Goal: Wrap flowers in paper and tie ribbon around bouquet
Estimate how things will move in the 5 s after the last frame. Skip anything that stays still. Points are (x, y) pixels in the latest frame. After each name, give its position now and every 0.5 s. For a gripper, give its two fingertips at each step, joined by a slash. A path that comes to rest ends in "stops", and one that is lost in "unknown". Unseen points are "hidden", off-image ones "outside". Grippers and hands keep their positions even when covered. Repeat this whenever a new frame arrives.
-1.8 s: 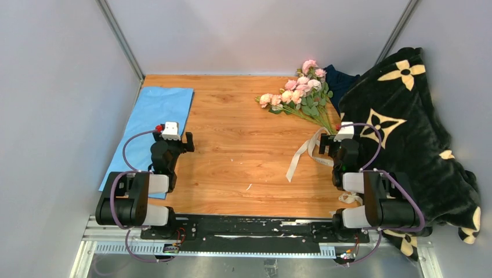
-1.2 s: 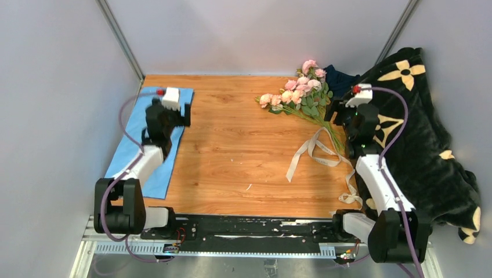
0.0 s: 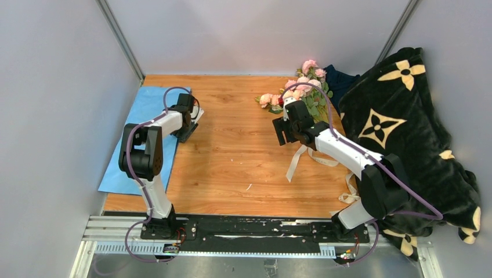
blue wrapping paper: (146, 141) (145, 141) (144, 141) (144, 141) (153, 140) (183, 135) (212, 130) (220, 134) (209, 138) (198, 140) (198, 139)
robot's left gripper: (171, 134)/(180, 140) (170, 130)/(180, 137) (171, 131)/(179, 136) (169, 131)/(175, 135) (163, 134)/(165, 136) (178, 112)/(178, 112) (192, 96)/(192, 96) (179, 104)/(179, 104) (155, 126)/(155, 126) (144, 103)/(159, 107) (161, 127)/(176, 135)
robot's right gripper: (281, 138)/(296, 132) (279, 137)/(294, 130) (280, 139)/(295, 132) (280, 140)/(295, 133) (280, 140)/(295, 133) (273, 139)/(288, 132) (260, 137)/(276, 131) (268, 124)/(283, 123) (253, 132)/(266, 128) (253, 139)/(267, 133) (251, 122)/(264, 124)

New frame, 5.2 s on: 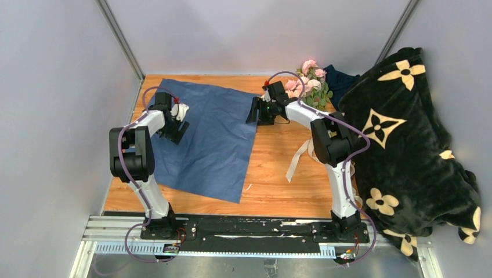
blue wrapping paper: (198, 139) (200, 136) (211, 152) (222, 168) (222, 168) (222, 168) (222, 168) (222, 168) (222, 168) (222, 168) (226, 161)
robot's left gripper: (162, 135)/(177, 142) (162, 132)/(177, 139) (166, 123)/(181, 131) (162, 126)/(177, 134) (166, 115)/(179, 126) (173, 92)/(186, 104) (137, 136)/(155, 146) (137, 191)/(155, 198) (137, 190)/(155, 198) (137, 190)/(155, 198) (135, 178)/(153, 186)
robot's right gripper: (247, 122)/(258, 125) (246, 115)/(246, 115) (280, 140)/(280, 140) (305, 125)/(312, 126) (315, 121)/(321, 119) (301, 114)/(309, 110) (298, 119)/(302, 115) (294, 117)/(302, 111) (244, 105)/(254, 96) (241, 114)/(249, 110) (248, 110)/(248, 110)

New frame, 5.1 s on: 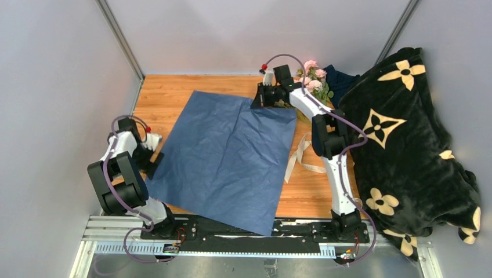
blue wrapping paper: (227, 160) (226, 130) (227, 140) stops
peach rose stem: (294, 109) (294, 109) (294, 109) (294, 109) (294, 109) (297, 107) (327, 47) (234, 58) (219, 59) (214, 90) (219, 103)
robot's left gripper: (133, 171)/(152, 178) (149, 136)/(167, 146) (159, 141)/(175, 151) (159, 121)/(178, 131) (160, 126)/(178, 136) (160, 128)/(178, 138) (162, 125)/(180, 136) (206, 102)/(219, 116) (218, 115)/(218, 116) (222, 134)/(222, 133) (208, 134)/(226, 130)
robot's right gripper: (252, 107)/(252, 107) (266, 91)/(266, 91) (285, 97)/(289, 97) (310, 123)/(314, 121) (303, 121)/(307, 118) (306, 122)/(306, 122) (328, 68)/(328, 68) (228, 83)/(228, 83) (212, 86)/(212, 86) (270, 96)/(278, 95) (313, 125)/(321, 122)

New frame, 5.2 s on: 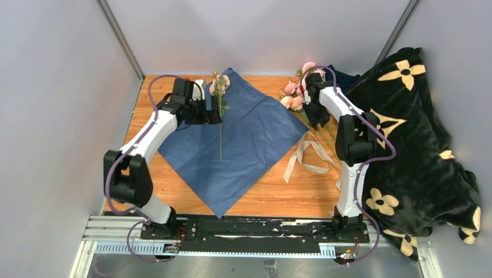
peach rose stem: (309, 121) (308, 121) (306, 121) (303, 121) (302, 121) (301, 120) (300, 119) (302, 114) (313, 84) (262, 50) (225, 108)
robot's left gripper: (202, 122)/(221, 121) (191, 115)/(212, 120) (190, 115)/(211, 120) (190, 117)/(210, 122) (189, 116)/(210, 122) (189, 116)/(210, 122) (189, 116)/(210, 122) (189, 117)/(210, 123) (189, 116)/(209, 124) (177, 112)/(198, 120) (172, 127)/(193, 134)
robot's right gripper: (317, 129)/(322, 127) (320, 129)/(324, 128) (313, 131)/(318, 129) (308, 126)/(316, 124) (305, 127)/(311, 125) (304, 124)/(310, 122) (297, 117)/(305, 113) (303, 119)/(303, 119) (337, 69)/(337, 69) (249, 57)/(249, 57) (221, 98)/(229, 97)

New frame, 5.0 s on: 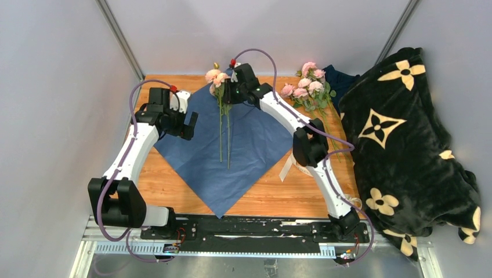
pink rose stem: (310, 111) (310, 111) (304, 88) (297, 65) (291, 43) (238, 59) (208, 70) (212, 110) (202, 118) stops
pale pink rose stem: (322, 108) (322, 108) (321, 109) (321, 109) (320, 109) (320, 109) (320, 109) (320, 109) (319, 109) (329, 92) (316, 79)
robot's left gripper: (172, 127)/(193, 134) (171, 126)/(192, 134) (172, 129)/(192, 137) (172, 129)/(192, 137) (183, 112)/(201, 122) (218, 96)/(230, 106) (215, 114)/(216, 114) (210, 130)/(228, 127) (197, 114)/(215, 123) (187, 132)/(204, 143) (185, 130)/(202, 142)
robot's right gripper: (223, 101)/(228, 100) (300, 98)/(310, 95) (309, 118)/(318, 115) (321, 106)/(321, 106) (306, 45)/(306, 45) (226, 76)/(226, 76) (229, 79)/(244, 77) (292, 101)/(308, 100) (316, 119)/(333, 115) (322, 119)/(322, 119) (336, 72)/(336, 72)

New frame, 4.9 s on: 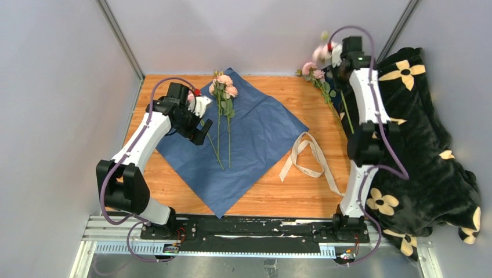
pale pink rose stem: (336, 79) (242, 79) (215, 91) (210, 111) stops
pink rose stem with bud: (324, 92) (322, 93) (322, 94) (322, 94) (322, 93) (325, 91) (323, 59) (256, 78) (220, 102) stops
robot's left gripper: (186, 131)/(203, 142) (182, 129)/(200, 140) (177, 130)/(196, 142) (177, 130)/(195, 141) (175, 133)/(194, 145) (174, 135)/(192, 147) (174, 135)/(192, 146) (168, 131)/(188, 143) (168, 132)/(188, 144) (169, 134)/(187, 147) (167, 145)/(185, 159)
robot's right gripper: (339, 89)/(339, 89) (239, 70)/(239, 70) (207, 99)/(222, 98) (308, 90)/(321, 87) (319, 108)/(329, 103) (332, 101)/(332, 101) (332, 66)/(332, 66) (227, 92)/(227, 92) (216, 108)/(221, 109) (239, 143)/(243, 130) (251, 195)/(244, 187)

